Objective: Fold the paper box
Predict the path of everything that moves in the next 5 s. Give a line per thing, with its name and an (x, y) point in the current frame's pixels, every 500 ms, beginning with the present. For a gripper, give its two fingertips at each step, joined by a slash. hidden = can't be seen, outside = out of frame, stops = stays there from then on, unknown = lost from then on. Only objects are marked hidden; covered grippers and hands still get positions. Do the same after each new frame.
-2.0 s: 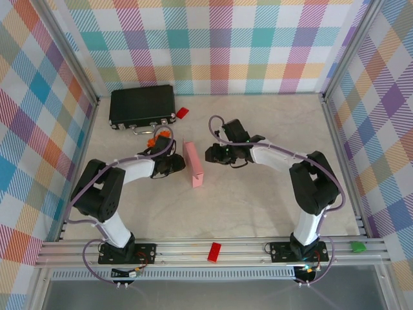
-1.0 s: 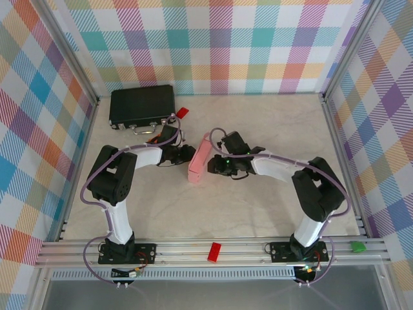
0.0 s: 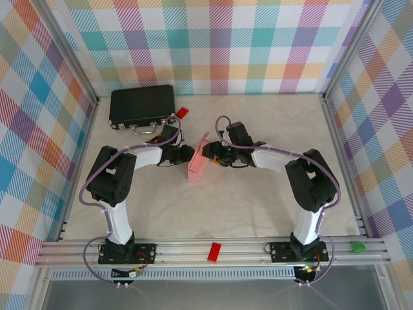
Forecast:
pink paper box: (199, 160) (199, 160) (199, 159) (200, 159) (201, 159) (201, 159) (203, 160) (208, 162) (213, 162) stops
robot's left gripper: (188, 158)/(193, 156) (184, 153)/(190, 151) (171, 139)/(182, 137) (181, 141)/(200, 143) (191, 146)/(210, 154) (196, 151)/(208, 158) (199, 153)/(208, 161) (211, 155)/(215, 166) (217, 156)/(216, 168) (219, 147)/(219, 168) (211, 136)/(217, 159)
robot's right gripper: (202, 155)/(211, 159) (202, 154)/(210, 158) (204, 153)/(213, 157) (218, 145)/(230, 149) (241, 156)/(254, 161) (243, 161)/(255, 166) (244, 163)/(257, 168) (248, 164)/(260, 169) (251, 169)/(263, 175) (252, 170)/(264, 176) (248, 158)/(262, 162)

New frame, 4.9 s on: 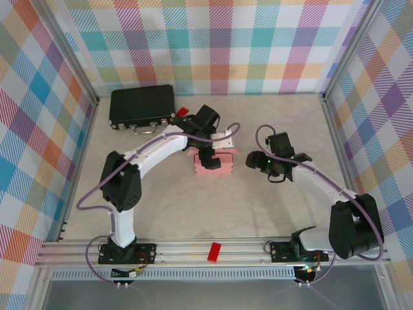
robot's left gripper: (216, 142)/(218, 164) (179, 120)/(198, 132) (175, 144)/(191, 144) (182, 148)/(194, 147) (186, 154)/(197, 152) (189, 156)/(197, 155) (184, 153)/(196, 153) (190, 151)/(199, 151) (193, 152)/(198, 151) (192, 152)/(199, 152) (192, 155)/(199, 155)
robot's right gripper: (250, 162)/(263, 167) (243, 148)/(256, 148) (235, 148)/(245, 147) (234, 150)/(242, 149) (232, 152)/(240, 151) (231, 153)/(238, 153) (231, 153)/(239, 152) (231, 153)/(238, 152) stops

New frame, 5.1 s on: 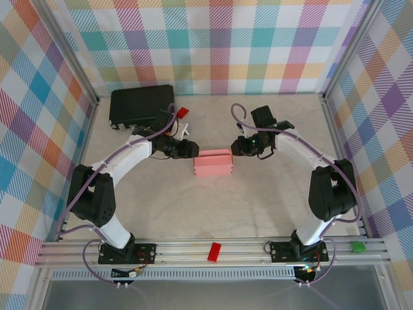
robot's left gripper: (191, 155)/(199, 154) (190, 156)/(198, 155) (192, 158)/(197, 157) (192, 159)/(197, 159) (192, 159)/(196, 159) stops

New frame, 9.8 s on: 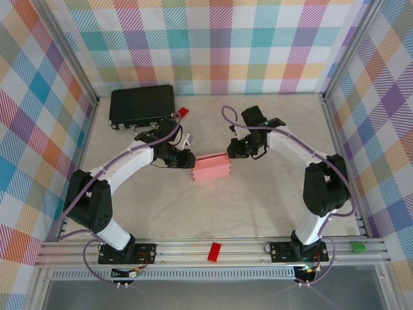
robot's left gripper: (190, 165)/(194, 165) (191, 166)/(193, 166) (190, 167)/(192, 168) (189, 169)/(192, 169) (189, 169)/(192, 169) (189, 169)/(192, 169) (188, 170)/(193, 170) (188, 162)/(198, 163) (186, 158)/(196, 157) (188, 161)/(197, 161) (188, 164)/(197, 163)
robot's right gripper: (229, 157)/(230, 157) (228, 157)/(230, 157) (228, 158)/(230, 158) (229, 161)/(232, 161) (226, 152)/(233, 151) (222, 150)/(230, 150) (224, 155)/(231, 155) (224, 155)/(231, 156) stops

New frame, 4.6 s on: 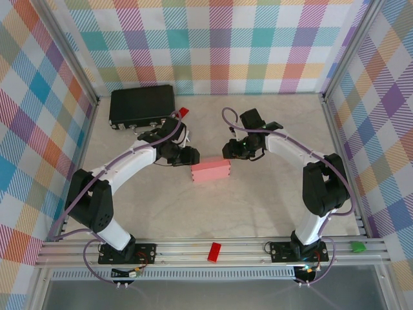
pink paper box: (211, 169) (211, 169) (211, 170) (211, 170) (212, 170) (212, 170) (212, 170) (213, 170) (213, 165) (211, 156) (208, 149)
robot's left gripper: (188, 162)/(197, 161) (188, 165)/(197, 164) (188, 168)/(198, 168) (190, 169)/(197, 168) (190, 169)/(198, 169) (187, 156)/(198, 158) (197, 151)/(209, 164) (206, 158)/(211, 176) (207, 164)/(209, 174) (205, 153)/(207, 161) (208, 148)/(210, 157)
robot's right gripper: (224, 157)/(230, 157) (224, 159)/(231, 159) (224, 161)/(230, 161) (225, 161)/(230, 162) (225, 163)/(231, 163) (228, 158)/(235, 158) (238, 150)/(247, 150) (245, 156)/(254, 157) (246, 157)/(256, 158) (248, 157)/(258, 158) (251, 159)/(260, 160)

